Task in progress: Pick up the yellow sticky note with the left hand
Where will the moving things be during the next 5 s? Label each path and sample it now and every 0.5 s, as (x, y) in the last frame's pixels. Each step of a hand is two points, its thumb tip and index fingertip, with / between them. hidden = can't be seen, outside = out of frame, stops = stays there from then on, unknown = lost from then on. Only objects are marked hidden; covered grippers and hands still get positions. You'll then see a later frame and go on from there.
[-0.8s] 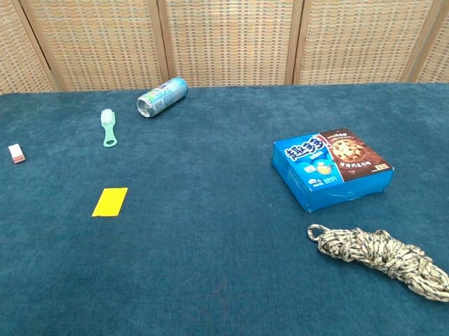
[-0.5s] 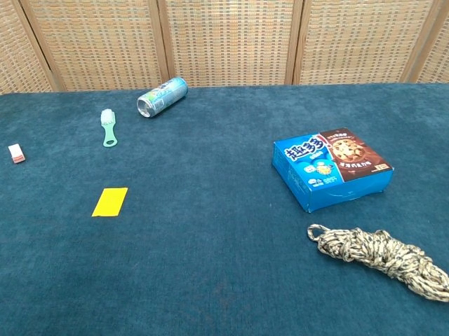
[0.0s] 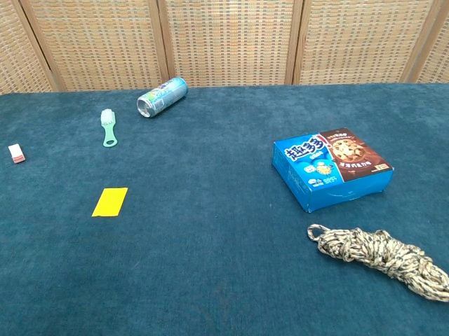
left hand: outside outside (59, 207)/(86, 138) (78, 209)/(104, 143) (95, 216)/(122, 154) (101, 218)/(128, 159) (104, 204)/(130, 153) (98, 199)/(121, 158) (88, 212)/(108, 174) (97, 218)/(114, 181) (100, 217)/(116, 186)

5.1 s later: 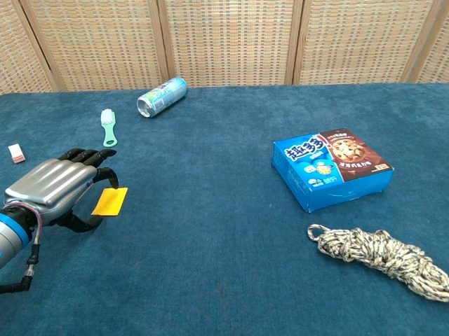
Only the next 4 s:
yellow sticky note: (110, 202) (112, 200) (112, 200) (112, 200) (112, 198) (114, 186) (126, 157) (152, 125) (182, 97)
left hand: (100, 217)/(116, 188) (104, 211)/(116, 193) (104, 211)/(106, 205) (105, 211)/(104, 208) (108, 203)/(107, 200) (113, 183)/(111, 179) (126, 150)/(123, 146) (146, 117)/(141, 112) (167, 89)/(159, 83)

